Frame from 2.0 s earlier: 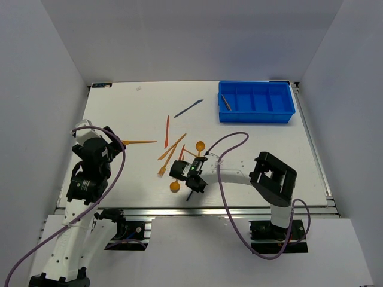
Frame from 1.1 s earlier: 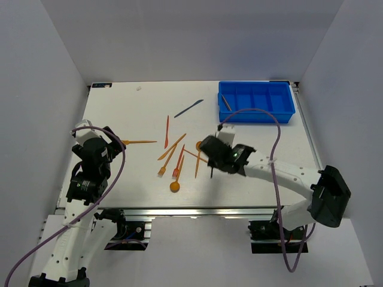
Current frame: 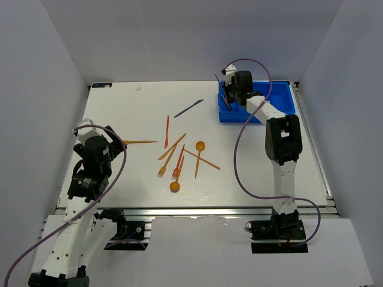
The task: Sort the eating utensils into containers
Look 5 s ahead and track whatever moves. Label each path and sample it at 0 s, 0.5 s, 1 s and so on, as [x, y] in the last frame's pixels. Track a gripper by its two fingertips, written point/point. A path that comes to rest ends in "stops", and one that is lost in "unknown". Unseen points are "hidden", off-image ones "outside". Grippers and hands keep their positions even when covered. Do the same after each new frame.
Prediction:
dark blue chopstick: [223, 89] [226, 98] stops
orange spoon: [199, 155] [199, 155] [199, 155] [199, 155] [199, 155] [198, 156] [209, 138] [223, 116] [236, 95] [245, 96] [247, 100]
robot's right gripper: [226, 96]/[226, 96] [226, 97]/[239, 92] [217, 96]/[231, 90] [203, 161]/[209, 157] [202, 159]/[209, 158] [195, 163]/[200, 162] [197, 161]/[197, 161] [207, 134]/[207, 134] [238, 91]/[238, 91] [244, 92]/[245, 92] [239, 99]/[253, 93]

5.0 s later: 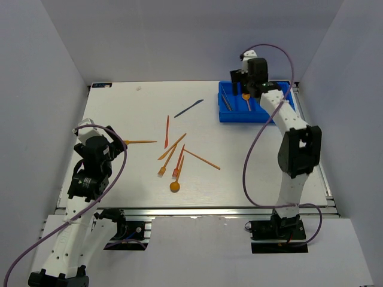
orange spoon: [177, 177] [177, 177] [177, 177] [178, 176] [180, 175] [195, 156] [232, 98] [243, 97] [243, 103] hidden [243, 106]
robot's right gripper: [234, 89]/[252, 85] [180, 164]/[197, 157] [177, 175]/[185, 174] [178, 175]/[183, 175] [180, 175]/[182, 175] [196, 158]/[196, 158] [238, 84]/[238, 84] [245, 101]/[245, 101] [242, 94]/[254, 90] [205, 148]/[212, 141] [209, 168]/[214, 163]

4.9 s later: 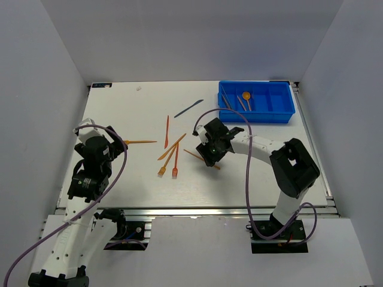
orange chopstick: [202, 159] [204, 154] [220, 97] [225, 86] [227, 96] stops
red-orange fork: [176, 162] [176, 162] [176, 162] [176, 162] [176, 162] [176, 162] [176, 162] [176, 162] [178, 162] [189, 166] [206, 154]
robot's left gripper: [100, 148]/[119, 137] [100, 148]/[119, 137] [99, 148]/[119, 137] [100, 148]/[119, 138] [100, 148]/[119, 138] [106, 148]/[125, 139] [165, 147]/[183, 147] [175, 153]/[182, 153] [177, 157]/[180, 157] [193, 159]/[193, 159] [209, 146]/[209, 146]
robot's right gripper: [207, 165]/[214, 158] [212, 165]/[212, 165] [230, 101]/[230, 101] [230, 97]/[230, 97] [228, 105]/[235, 103] [225, 90]/[243, 87] [227, 137]/[245, 139] [234, 137]/[252, 139] [233, 138]/[251, 140] [228, 136]/[244, 139] [216, 140]/[226, 144]

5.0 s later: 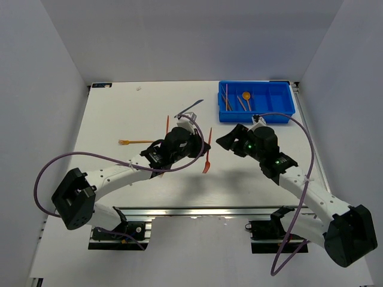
red-orange fork: [208, 152] [211, 153] [211, 153] [235, 118] [273, 93] [268, 95] [261, 105] [261, 105] hidden hidden hidden
orange fork: [167, 161] [167, 161] [167, 161] [167, 161] [167, 161] [167, 161] [167, 161] [167, 161] [167, 161] [170, 161] [183, 157]
orange knife: hidden hidden hidden hidden [172, 147] [172, 147] [172, 147] [172, 147] [172, 147] [161, 140] [157, 138]
robot's left gripper: [209, 146]/[209, 146] [212, 147]/[212, 147] [213, 147]/[213, 147] [187, 138]/[207, 137] [149, 146]/[171, 145] [149, 149]/[170, 150] [149, 150]/[170, 150] [153, 150]/[170, 149] [163, 155]/[172, 155] [171, 160]/[172, 160] [190, 158]/[191, 158]
robot's right gripper: [217, 140]/[227, 145] [211, 138]/[220, 142] [208, 134]/[212, 135] [230, 102]/[230, 102] [278, 80]/[278, 80] [275, 80]/[275, 80] [261, 82]/[276, 88] [237, 88]/[256, 90] [226, 125]/[243, 126] [223, 127]/[240, 127] [202, 147]/[214, 150]

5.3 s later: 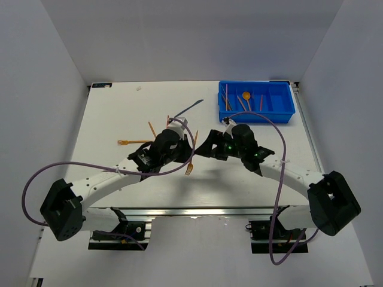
orange fork: [192, 154] [200, 149] [237, 116] [265, 95] [266, 100] [264, 102] hidden hidden [264, 102] stops
orange fork: [136, 142] [136, 142] [136, 142] [136, 142] hidden hidden [136, 143] [134, 148] [136, 157] [166, 143] [180, 140]
robot's left gripper: [193, 152]/[194, 153] [199, 155]/[200, 155] [170, 141]/[190, 140] [146, 153]/[167, 153] [143, 148]/[164, 145] [117, 142]/[133, 129] [127, 144]/[135, 134] [131, 144]/[131, 144] [137, 151]/[137, 151] [172, 140]/[172, 140] [181, 134]/[181, 134]
robot's right gripper: [195, 151]/[206, 153] [194, 145]/[201, 147] [237, 99]/[237, 100] [274, 74]/[275, 74] [262, 86]/[275, 89] [253, 81]/[271, 85] [232, 130]/[249, 132] [230, 127]/[247, 128] [203, 142]/[216, 141] [178, 142]/[187, 140] [177, 144]/[184, 143]

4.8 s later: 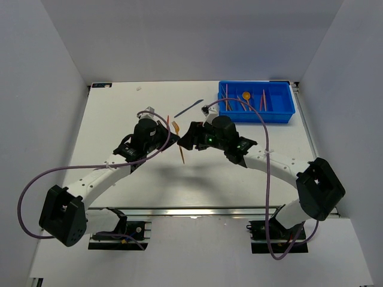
orange fork: [179, 141] [181, 138] [245, 100] [260, 87] [259, 94] [257, 96] [257, 96] [257, 96] [257, 96] [258, 96] [261, 96]
robot's left gripper: [178, 137]/[178, 137] [181, 135]/[182, 134] [141, 121]/[161, 114] [130, 141]/[151, 139] [130, 138]/[151, 137] [131, 139]/[152, 136] [135, 142]/[155, 139] [134, 142]/[154, 139] [135, 143]/[155, 141] stops
robot's right gripper: [177, 142]/[187, 141] [180, 145]/[180, 145] [243, 105]/[243, 105] [259, 92]/[259, 92] [259, 100]/[259, 100] [257, 96]/[268, 98] [265, 80]/[269, 81] [257, 96]/[262, 96] [257, 96]/[259, 96] [260, 95]/[260, 95] [264, 96]/[264, 96]

